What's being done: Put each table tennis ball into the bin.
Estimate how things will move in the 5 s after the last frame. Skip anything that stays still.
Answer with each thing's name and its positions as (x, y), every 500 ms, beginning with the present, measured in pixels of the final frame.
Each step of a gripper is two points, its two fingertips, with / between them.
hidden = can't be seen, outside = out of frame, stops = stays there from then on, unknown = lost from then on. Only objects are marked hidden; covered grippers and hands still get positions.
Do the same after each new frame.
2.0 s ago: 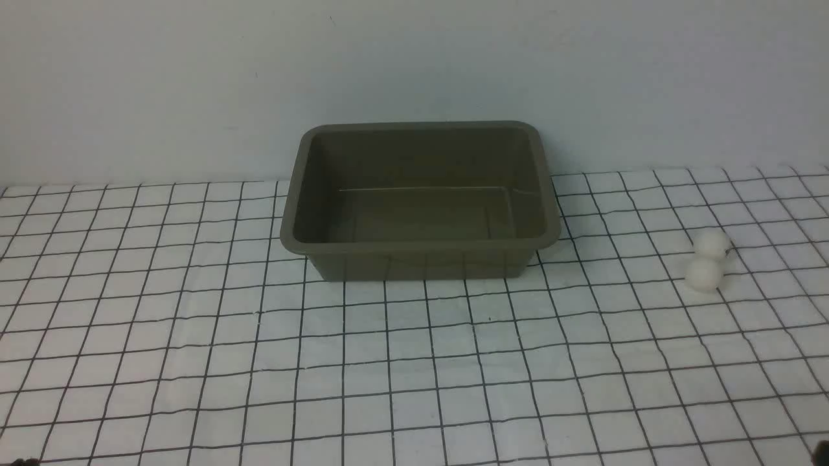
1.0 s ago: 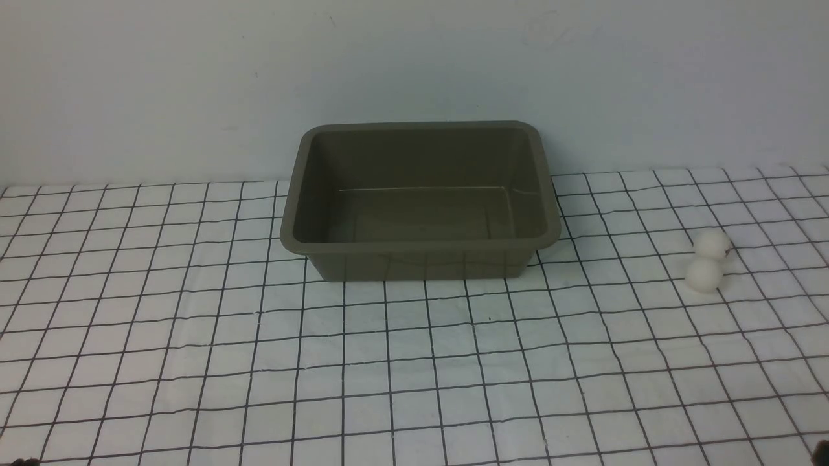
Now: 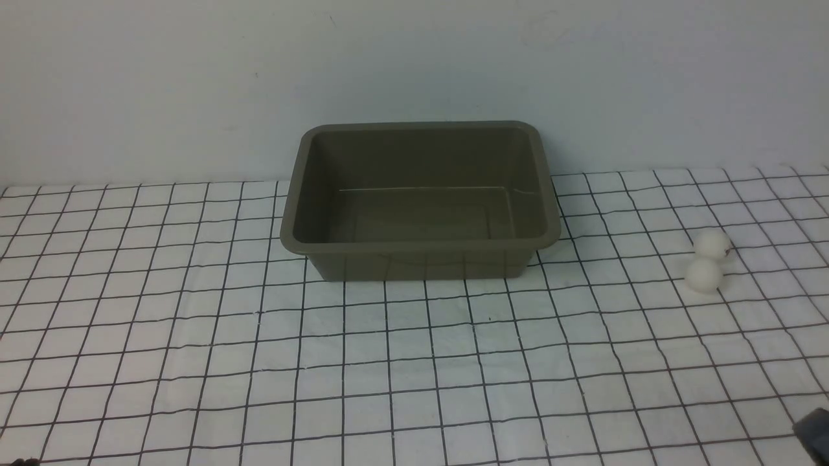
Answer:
robot's right gripper: (825, 422)/(825, 422) outside outside (825, 366)/(825, 366) outside (763, 197)/(763, 197) (721, 179)/(727, 179) (695, 210)/(746, 203) (695, 213)/(750, 209) (687, 240)/(738, 242) (690, 243)/(723, 245)

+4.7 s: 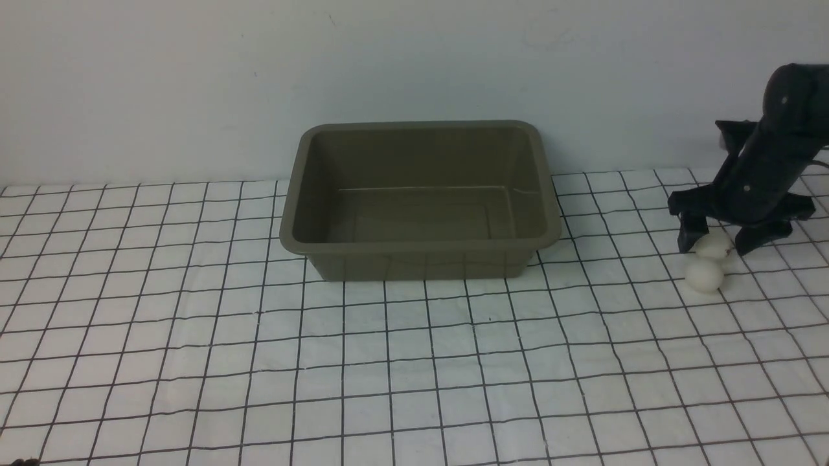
white table tennis ball: (711, 245) (711, 225) (640, 203) (496, 189) (483, 219) (463, 213) (450, 197) (445, 190) (459, 187) (471, 185) (468, 185)
white table tennis ball: (703, 274) (703, 274) (703, 274) (703, 274) (703, 274) (703, 274) (703, 274) (703, 274) (703, 274) (703, 274) (677, 217)
robot's right gripper: (684, 246)/(733, 247) (690, 243)/(723, 244) (644, 162)/(674, 166) (462, 202)/(489, 191) (462, 219)/(492, 206) (484, 179)/(517, 163) (695, 146)/(739, 140) (686, 241)/(728, 236) (688, 257)/(729, 251) (683, 279)/(722, 272) (683, 251)/(715, 246)

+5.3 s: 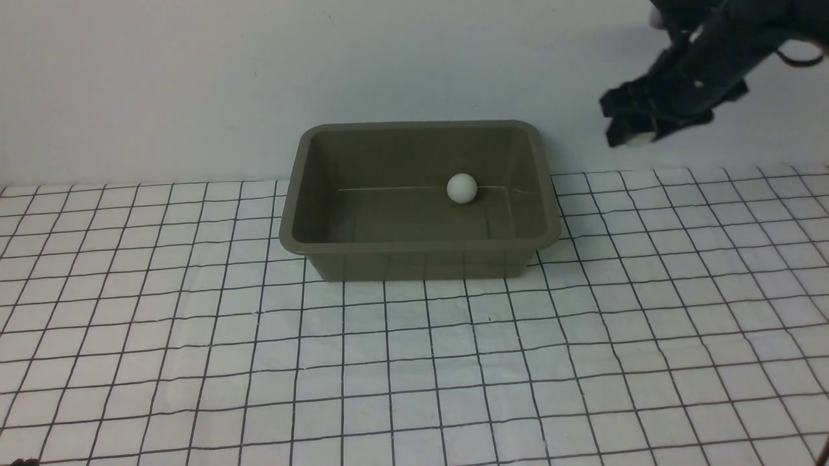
white table tennis ball: (637, 131) hidden hidden hidden (409, 238) (395, 236) (381, 234) (373, 233) stops
robot's right gripper: (591, 129)/(621, 124) (439, 205)/(466, 192) (443, 217)/(473, 202) (489, 88)/(519, 72) (775, 20)/(785, 16) (752, 163)/(752, 163) (766, 246)/(766, 246) (756, 238)/(756, 238) (758, 239)/(758, 239) outside outside

